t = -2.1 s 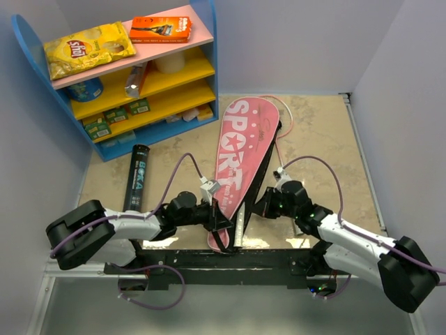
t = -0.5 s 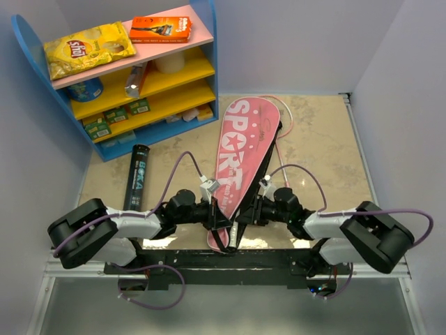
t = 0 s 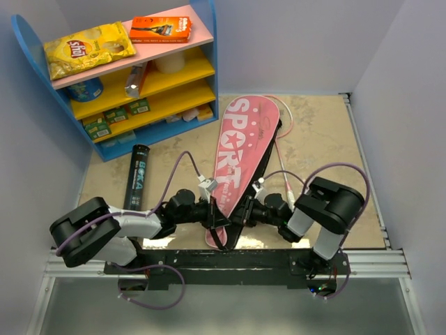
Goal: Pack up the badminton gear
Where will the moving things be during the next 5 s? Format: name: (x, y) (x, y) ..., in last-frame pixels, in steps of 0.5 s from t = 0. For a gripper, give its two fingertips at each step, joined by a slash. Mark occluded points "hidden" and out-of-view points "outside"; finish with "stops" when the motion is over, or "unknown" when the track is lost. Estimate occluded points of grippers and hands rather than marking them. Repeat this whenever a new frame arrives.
pink racket bag: (242, 160) (242, 159) (242, 158) (242, 157) (242, 157) (242, 158) (242, 158) (243, 156) (246, 152) (246, 150) (246, 146)
pink badminton racket with white grip: (281, 161) (281, 161) (281, 161) (281, 161) (281, 161) (281, 160) (283, 160) (291, 172) (286, 189) (279, 198) (282, 206)
robot's left gripper: (231, 222)/(231, 222) (231, 221)/(231, 221) (232, 216)/(232, 216) (227, 213)/(227, 213) (226, 212)/(226, 212) (226, 213)/(226, 213) (226, 214)/(226, 214) (228, 211)/(228, 211) (234, 203)/(234, 203) (235, 196)/(235, 196) (233, 188)/(233, 188)
robot's right gripper: (224, 218)/(226, 218) (223, 215)/(225, 217) (238, 201)/(247, 201) (274, 178)/(287, 180) (279, 167)/(292, 168) (280, 163)/(287, 164) (282, 161)/(283, 161) (292, 173)/(292, 173) (286, 190)/(286, 190) (277, 203)/(278, 203) (283, 208)/(283, 208)

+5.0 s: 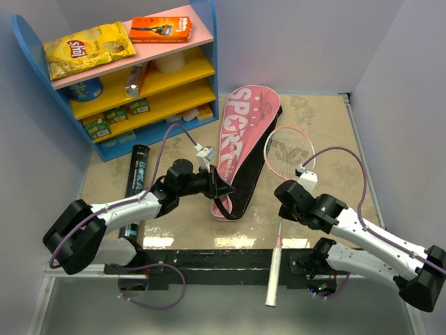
pink racket bag: (246, 146) (246, 146) (243, 148) (240, 151) stops
pink badminton racket with white grip: (282, 207) (270, 211) (255, 198) (249, 175) (246, 162) (244, 159) stops
robot's left gripper: (233, 188)/(233, 188) (233, 188)/(233, 188) (228, 196)/(228, 196) (226, 200)/(226, 200) (225, 205)/(225, 205) (226, 207)/(226, 207) stops
robot's right gripper: (283, 209)/(283, 209) (270, 212)/(270, 212) (256, 198)/(256, 198) (248, 173)/(248, 173) (245, 159)/(245, 159) (240, 157)/(252, 157) (240, 192)/(253, 191) (236, 209)/(248, 209) (235, 208)/(239, 208) (226, 205)/(230, 206) (223, 202)/(234, 204)

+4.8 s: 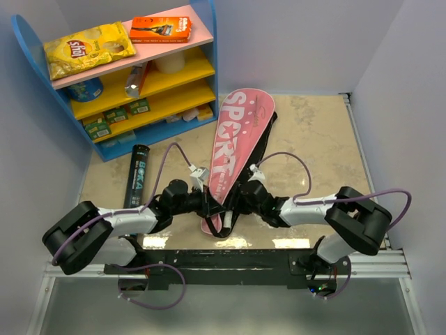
robot's left gripper: (225, 209)/(226, 209) (227, 212)/(227, 212) (227, 214)/(227, 214) (227, 215)/(227, 215) (225, 215)/(225, 215) (224, 215)/(225, 216) (228, 201)/(238, 210) (246, 190)/(257, 196) (242, 187)/(254, 193) (234, 188)/(248, 192) (236, 185)/(254, 191)
robot's right gripper: (222, 202)/(230, 204) (232, 200)/(240, 201) (238, 207)/(238, 207) (231, 206)/(233, 206) (223, 205)/(225, 206) (232, 205)/(239, 206) (245, 200)/(255, 201) (261, 157)/(270, 159) (254, 133)/(262, 135) (239, 120)/(246, 121) (241, 120)/(248, 121)

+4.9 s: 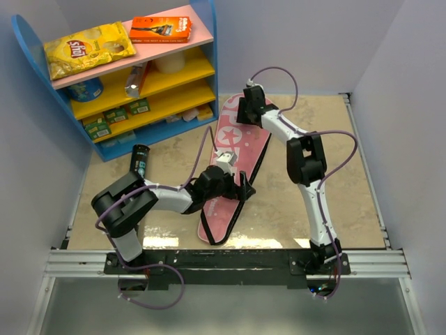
robot's left gripper: (236, 185)/(254, 191) (232, 186)/(251, 191) (212, 186)/(232, 188) (204, 178)/(224, 178) (211, 183)/(230, 186) (214, 186)/(232, 189) stops
robot's right gripper: (240, 120)/(247, 121) (250, 125)/(258, 126) (262, 144)/(271, 145) (269, 158)/(278, 160) (288, 175)/(299, 177) (289, 178)/(300, 180) (290, 178)/(298, 180) (291, 175)/(299, 176) (292, 173)/(292, 173) (291, 173)/(291, 173) (259, 182)/(259, 182)

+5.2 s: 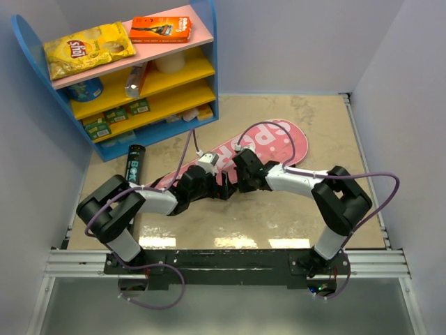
pink racket bag: (238, 157) (237, 159) (238, 157) (251, 148) (252, 147) (259, 148) (266, 149) (271, 152) (274, 158) (279, 162) (282, 164)
robot's left gripper: (218, 185)/(235, 190) (209, 188)/(228, 194) (182, 185)/(205, 188) (164, 190)/(188, 189) (158, 193)/(181, 188) (169, 189)/(183, 186) (179, 188)/(185, 186) (184, 192)/(194, 190) (174, 195)/(193, 192) (186, 195)/(204, 194) (206, 201)/(215, 202)
robot's right gripper: (242, 188)/(242, 188) (233, 193)/(233, 193) (238, 185)/(238, 185) (256, 173)/(256, 173) (256, 173)/(256, 173) (255, 174)/(255, 174) (227, 186)/(227, 186) (194, 204)/(194, 204) (192, 212)/(192, 212) (208, 221)/(208, 221) (213, 234)/(213, 234)

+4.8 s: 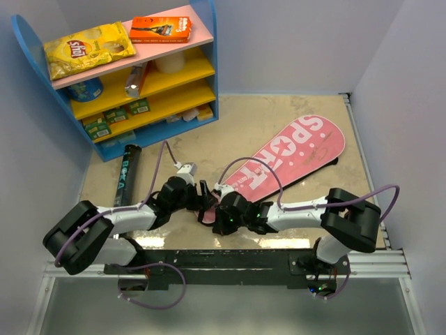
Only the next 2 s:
pink racket bag: (282, 164) (283, 165) (289, 172) (290, 172) (279, 162)
robot's left gripper: (202, 199)/(217, 200) (213, 203)/(217, 203) (214, 203)/(217, 203) (216, 200)/(218, 201) (199, 181)/(201, 181)
robot's right gripper: (213, 231)/(213, 231) (209, 239)/(209, 239) (201, 234)/(202, 234) (208, 234)/(227, 229) (224, 219)/(247, 215)

